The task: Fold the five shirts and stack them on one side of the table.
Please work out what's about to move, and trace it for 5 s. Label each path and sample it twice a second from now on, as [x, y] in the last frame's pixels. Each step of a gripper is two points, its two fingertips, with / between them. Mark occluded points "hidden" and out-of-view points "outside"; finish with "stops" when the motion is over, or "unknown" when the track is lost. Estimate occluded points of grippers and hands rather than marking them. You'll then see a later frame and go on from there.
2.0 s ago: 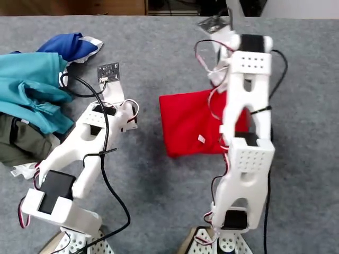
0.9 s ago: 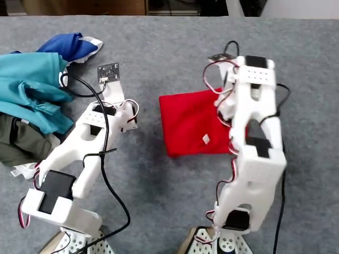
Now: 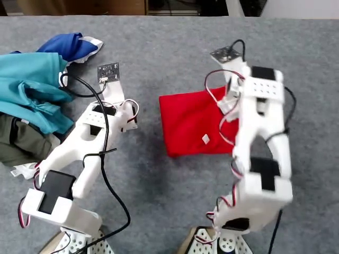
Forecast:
left gripper: [114, 125]/[120, 124] [114, 125]/[120, 124] [114, 125]/[120, 124] [120, 119]/[125, 119] [140, 108]/[145, 108] [158, 104]/[163, 104] [146, 97]/[152, 97] [116, 80]/[122, 81] [94, 81]/[101, 81] [88, 86]/[95, 85] [89, 88]/[96, 87]
right gripper: [239, 117]/[234, 120] [235, 125]/[229, 126] [247, 133]/[240, 135] [259, 134]/[251, 137] [266, 135]/[258, 137] [263, 146]/[256, 147] [258, 142]/[251, 144] [254, 126]/[247, 127] [247, 116]/[240, 117] [244, 115]/[236, 116] [252, 117]/[241, 117]

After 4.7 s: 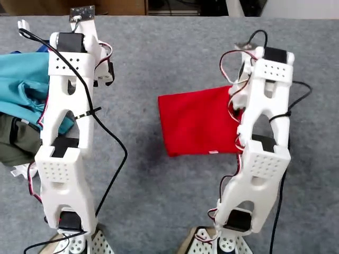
left gripper: [88, 86]/[95, 85] [89, 89]/[96, 88] [89, 91]/[96, 90] [87, 92]/[93, 91] [84, 92]/[91, 92] [84, 95]/[91, 95] [84, 95]/[91, 95] [84, 95]/[91, 95] [84, 95]/[91, 95] [81, 95]/[87, 95] [78, 95]/[85, 95]
right gripper: [245, 117]/[236, 117] [256, 117]/[244, 117] [268, 117]/[253, 116] [273, 132]/[256, 133] [274, 149]/[256, 153] [272, 156]/[252, 160] [272, 157]/[252, 161] [271, 158]/[251, 162] [270, 158]/[250, 163] [271, 156]/[252, 159] [267, 153]/[248, 154]

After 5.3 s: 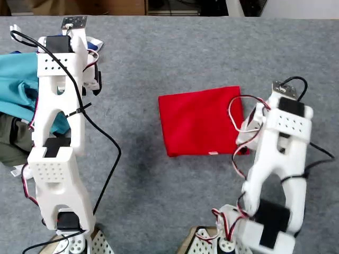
folded red shirt: [203, 122] [203, 122] [203, 122] [204, 121] [215, 119] [225, 117] [222, 117] [203, 120] [197, 120] [200, 118] [205, 117]
right gripper: [263, 152]/[243, 151] [257, 150]/[241, 148] [251, 148]/[239, 144] [249, 143]/[244, 141] [264, 135]/[259, 133] [279, 128]/[275, 124] [261, 118]/[256, 116] [215, 112]/[209, 111] [180, 111]/[175, 111] [235, 116]/[230, 114] [253, 120]/[247, 119]

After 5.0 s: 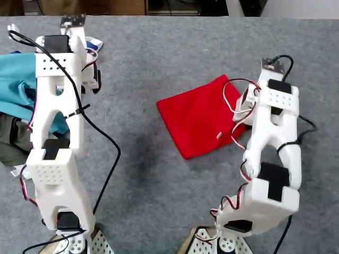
folded red shirt: [206, 117] [204, 117] [202, 117] [201, 116] [199, 117] [233, 116] [247, 117] [253, 117] [263, 117] [265, 118] [266, 119]
left gripper: [77, 93]/[84, 93] [76, 91]/[83, 90] [75, 89]/[82, 88] [75, 89]/[82, 88] [75, 89]/[82, 88] [75, 89]/[82, 88] [75, 89]/[82, 88] [75, 88]/[82, 88] [73, 85]/[80, 84] [71, 83]/[78, 82] [63, 82]/[71, 81]
right gripper: [254, 121]/[248, 119] [244, 120]/[239, 119] [236, 120]/[231, 118] [235, 118]/[230, 116] [237, 119]/[231, 117] [272, 118]/[267, 115] [285, 119]/[280, 115] [291, 119]/[286, 116] [299, 121]/[294, 117] [302, 122]/[296, 118] [315, 119]/[304, 114]

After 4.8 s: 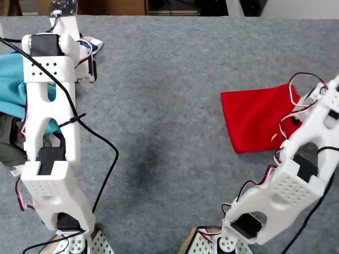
teal shirt: [32, 91] [32, 91] [32, 91] [32, 91] [32, 91] [47, 95] [71, 100] [81, 103] stops
left gripper: [71, 83]/[78, 82] [51, 81]/[60, 79] outside outside [12, 83]/[17, 79] [39, 84]/[45, 81] [85, 86]/[91, 84] [91, 92]/[99, 90] [71, 101]/[81, 98] [51, 110]/[63, 106] [119, 121]/[132, 124]
right gripper: [306, 124]/[296, 120] [329, 112]/[316, 105] [281, 94]/[266, 92] [263, 89]/[248, 91] [253, 89]/[237, 93] [255, 89]/[239, 94] [266, 90]/[250, 94] [256, 93]/[241, 97] [231, 97]/[218, 102] [207, 102]/[195, 106] [216, 99]/[204, 104]

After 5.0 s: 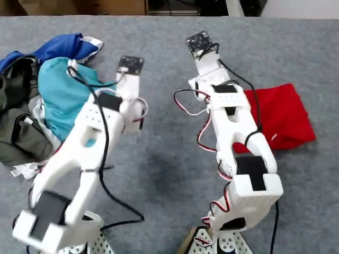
teal shirt: [81, 103] [81, 103] [80, 104] [82, 106] [94, 112] [105, 119] [114, 124] [113, 125] [130, 126] [156, 127] [155, 124]
left gripper: [119, 121]/[132, 124] [56, 111]/[78, 103] [61, 114]/[74, 108] [63, 116]/[70, 112] [54, 116]/[66, 109] [45, 116]/[62, 106] [27, 122]/[47, 108] [16, 149]/[33, 137] [22, 150]/[39, 139] [63, 139]/[82, 129] [108, 170]/[126, 174]
right gripper: [216, 99]/[204, 104] [216, 99]/[204, 104] [216, 99]/[204, 104] [214, 99]/[203, 104] [204, 98]/[193, 105] [195, 98]/[183, 106] [170, 101]/[159, 111] [134, 113]/[128, 119] [158, 105]/[153, 110] [191, 111]/[186, 114] [187, 103]/[182, 106]

